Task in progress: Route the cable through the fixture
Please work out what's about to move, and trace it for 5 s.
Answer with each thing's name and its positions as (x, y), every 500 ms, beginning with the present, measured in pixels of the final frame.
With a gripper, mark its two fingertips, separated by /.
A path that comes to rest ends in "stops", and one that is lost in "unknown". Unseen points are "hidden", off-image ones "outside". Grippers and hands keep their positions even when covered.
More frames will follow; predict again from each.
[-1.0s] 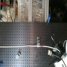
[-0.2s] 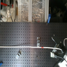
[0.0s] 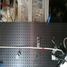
white cable with red mark: (33, 48) (30, 46) (27, 46) (27, 45) (29, 46) (29, 46) (28, 46) (27, 46) (27, 47) stops
robot's right gripper: (61, 52)/(61, 51) (58, 52)/(58, 51) (51, 53)/(52, 53) (51, 52)/(51, 52) (56, 50)/(57, 50) (54, 48)/(55, 48) (53, 48)/(53, 47) (51, 48)/(51, 47) (51, 48)/(52, 48) (52, 47)/(52, 47) (51, 48)/(51, 47)

